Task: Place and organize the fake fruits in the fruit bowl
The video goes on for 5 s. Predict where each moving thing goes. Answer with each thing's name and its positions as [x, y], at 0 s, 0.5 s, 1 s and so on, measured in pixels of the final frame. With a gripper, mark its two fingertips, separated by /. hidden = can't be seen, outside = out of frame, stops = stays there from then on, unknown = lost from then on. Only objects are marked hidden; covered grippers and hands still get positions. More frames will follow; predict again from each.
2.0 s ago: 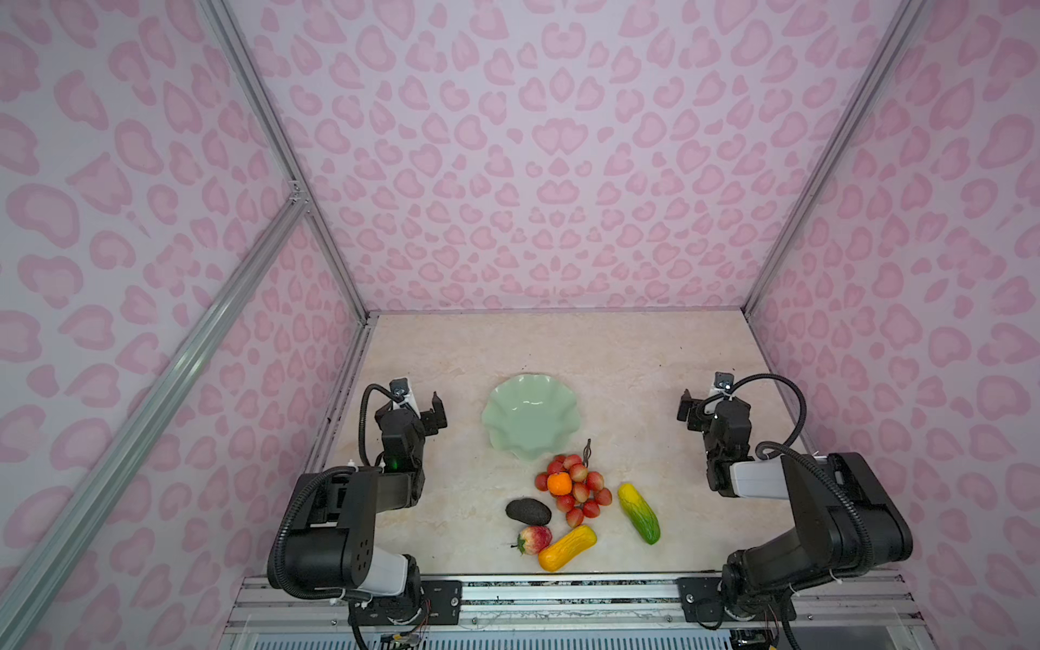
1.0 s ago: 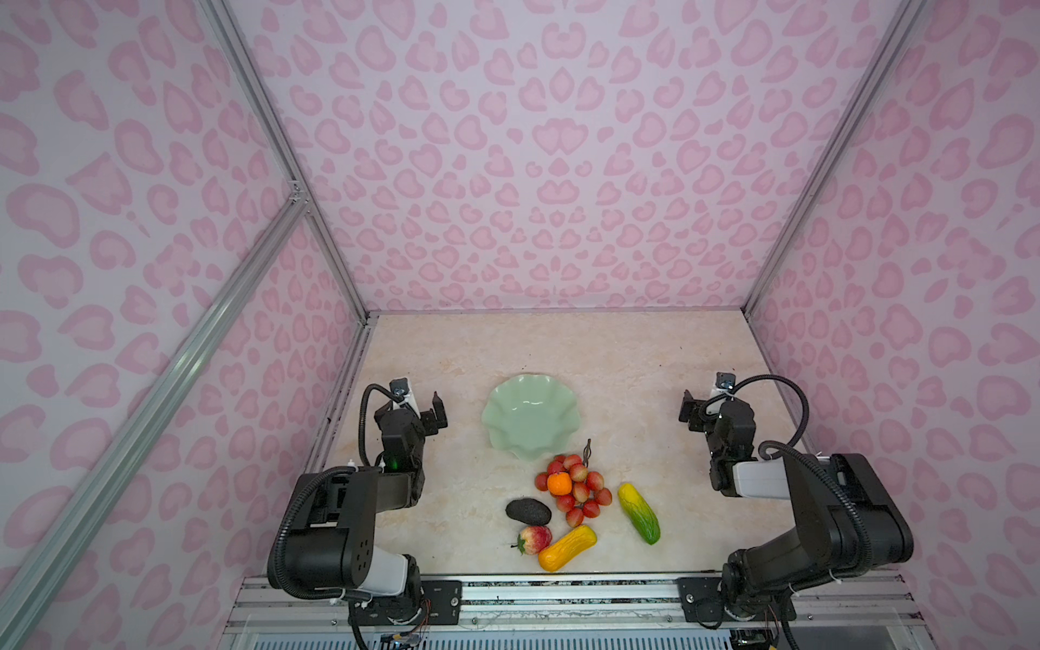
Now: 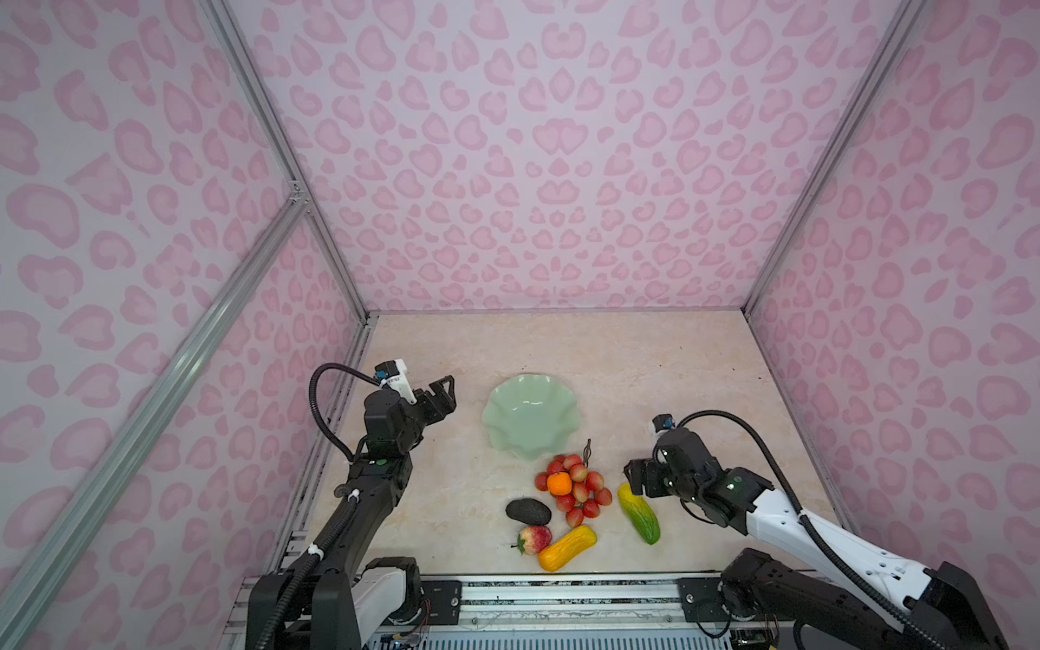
green-yellow cucumber: [639, 512] [642, 505] [602, 417] [547, 415] [531, 421] stops
robot's left gripper: [424, 390]/[452, 379] [420, 392]/[449, 380] [426, 410]/[454, 399] [447, 445]/[473, 436] [474, 458]/[502, 458] [512, 477]/[540, 494] [524, 488]/[550, 509] [507, 484]/[539, 500] [513, 499]/[544, 506] [505, 473]/[523, 475] [504, 501]/[537, 509]
robot's right gripper: [626, 470]/[663, 466] [631, 496]/[644, 494] [580, 395]/[595, 393] [522, 402]/[534, 398] [528, 383]/[557, 375] [590, 373]/[623, 371] [600, 371]/[634, 371] stops

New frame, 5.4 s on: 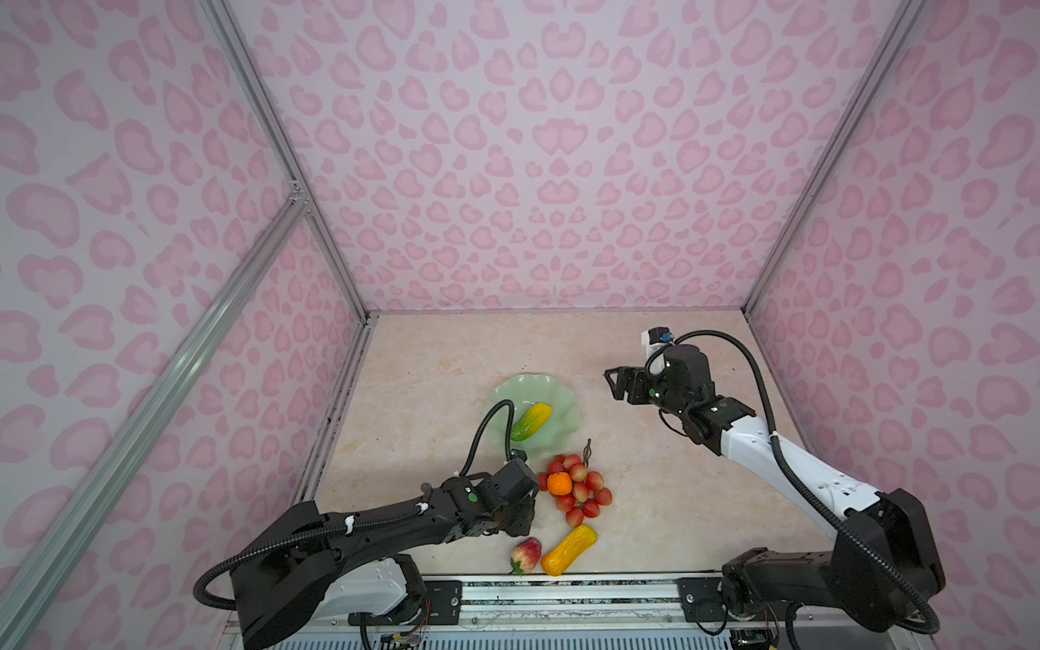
dark avocado: [518, 515] [501, 447] [514, 398] [523, 408] stops
red peach with green leaves: [525, 554] [525, 554] [525, 554] [525, 554] [525, 554] [525, 554] [524, 552] [519, 470] hidden [549, 435] [549, 435]
robot's left gripper: [511, 510]/[533, 515] [493, 446]/[512, 448] [507, 388]/[524, 393] [508, 387]/[534, 394] [447, 365]/[485, 362] [395, 404]/[436, 389] [386, 417]/[428, 401] [381, 422]/[423, 405] [406, 426]/[445, 415] [431, 428]/[464, 423] [506, 475]/[532, 484]
robot's right gripper: [606, 373]/[639, 374] [606, 373]/[638, 374] [610, 385]/[642, 386] [604, 407]/[636, 402] [545, 518]/[559, 480] [529, 584]/[528, 541] [524, 568]/[524, 539] [511, 487]/[515, 472] [530, 427]/[536, 416] [532, 434]/[547, 410] [580, 377]/[614, 368]

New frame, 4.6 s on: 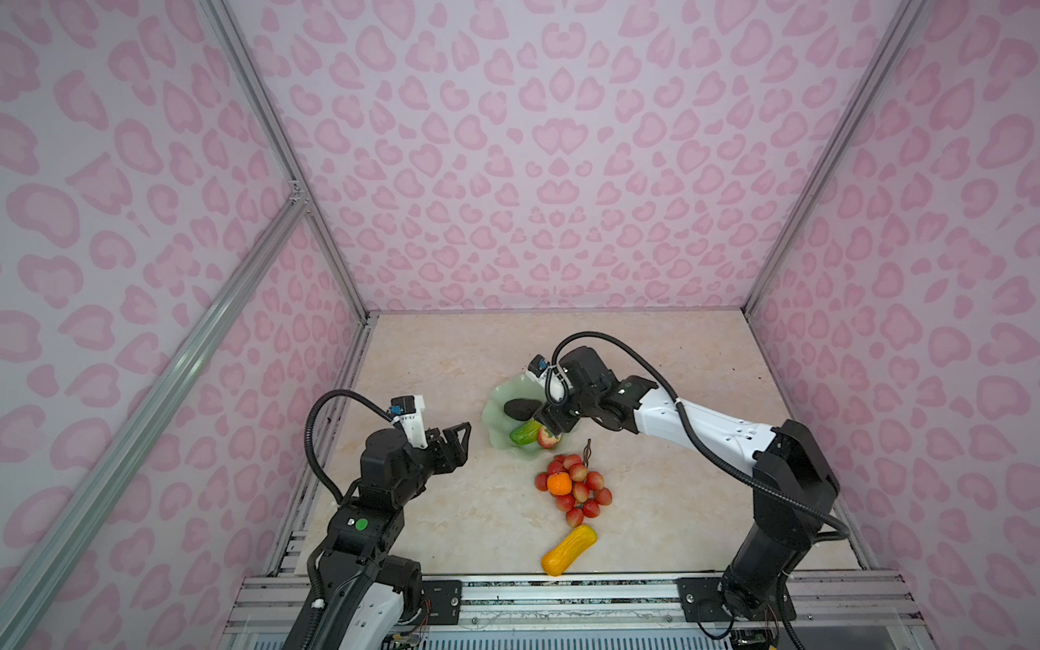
long yellow squash: [569, 549] [569, 549] [570, 546] [570, 539] [529, 458] [526, 395] [538, 405] stops
small orange: [559, 484] [559, 484] [557, 485] [552, 486] [515, 525] [488, 564] [468, 562] [488, 549] [492, 539] [491, 528] [506, 445]
robot's left gripper: [441, 430]/[470, 426] [521, 496]/[547, 511] [551, 524]/[578, 548] [562, 535]/[574, 547] [517, 456]/[530, 463] [522, 395]/[534, 399] [515, 384]/[544, 391] [417, 379]/[461, 372] [363, 427]/[409, 408] [355, 437]/[400, 415] [362, 436]/[406, 415]
robot's right gripper: [536, 417]/[555, 394] [596, 374]/[630, 370] [612, 373]/[646, 375] [619, 373]/[653, 377] [621, 371]/[654, 377] [621, 377]/[654, 383] [593, 403]/[624, 397] [499, 529]/[509, 490] [490, 554]/[496, 519] [493, 543]/[495, 528] [511, 433]/[518, 423]

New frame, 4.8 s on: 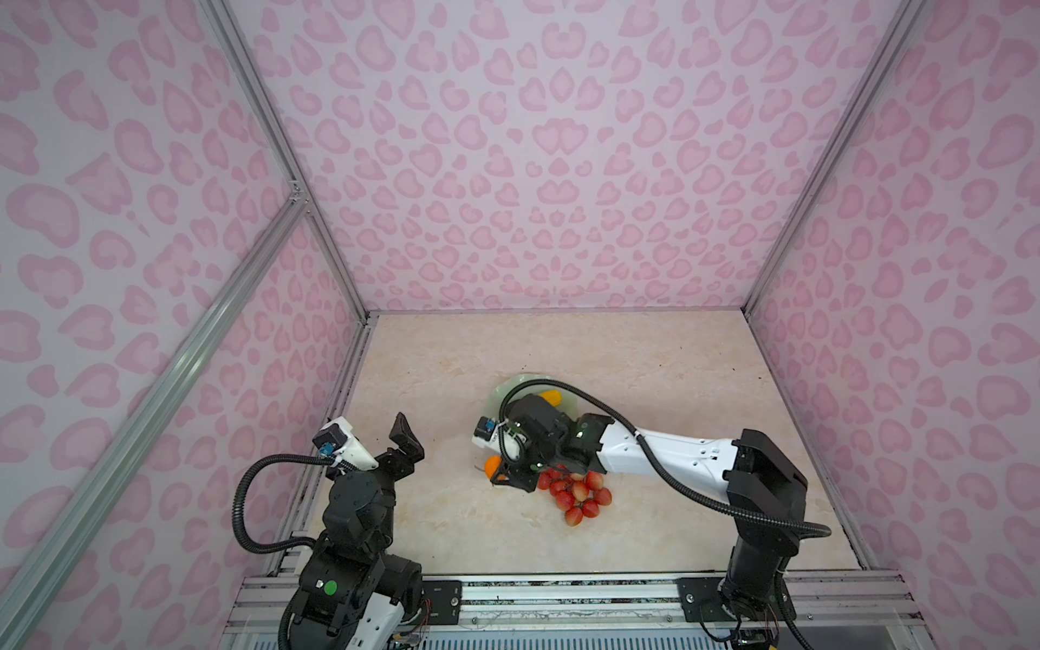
small orange: [496, 466] [522, 407] [509, 419] [509, 432] stops
bunch of red grapes: [574, 486] [574, 486] [574, 486] [574, 486] [574, 486] [574, 486] [575, 483] [586, 450] [561, 428] [544, 420] [543, 418]
robot's left gripper: [357, 436]/[402, 415] [369, 435]/[412, 416] [373, 434]/[416, 416] [374, 434]/[418, 416] [385, 430]/[428, 415] [390, 428]/[433, 413] stops
robot's right gripper: [494, 480]/[499, 467] [517, 417]/[525, 409] [503, 428]/[512, 419] [507, 422]/[522, 406] [588, 423]/[605, 423] [582, 437]/[593, 442] [583, 437]/[583, 437] [601, 398]/[602, 398] [557, 386]/[558, 385] [535, 378]/[537, 378] [535, 379]/[546, 378]

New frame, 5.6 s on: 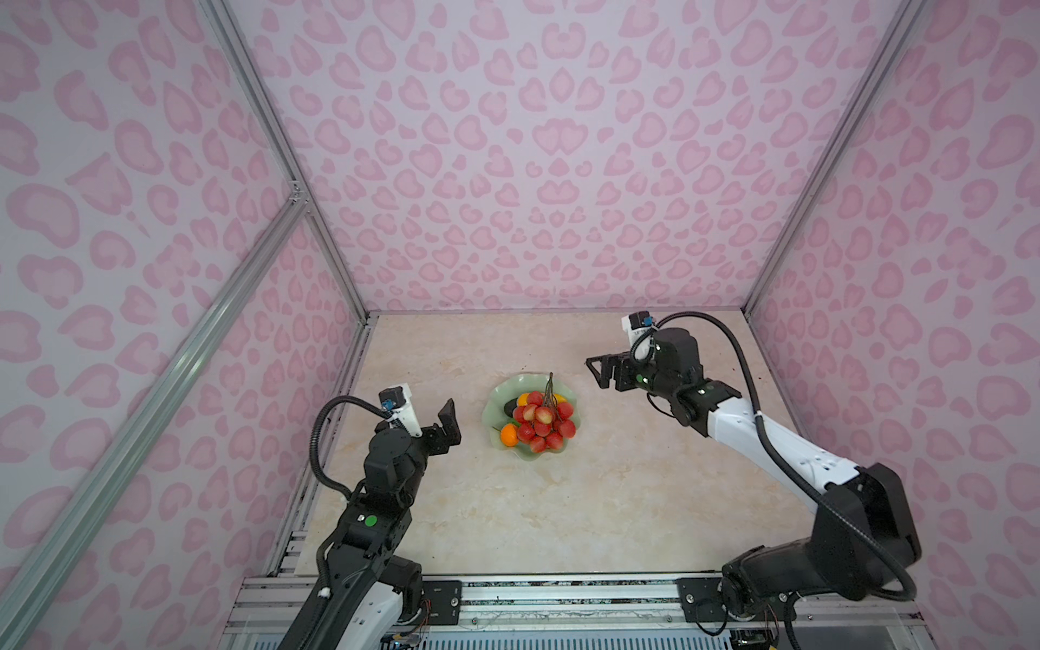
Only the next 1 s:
robot's left gripper: [408, 408]/[452, 401] [386, 413]/[428, 405] [393, 405]/[433, 398]
robot's right gripper: [589, 361]/[622, 356] [686, 402]/[731, 407] [688, 394]/[731, 399]

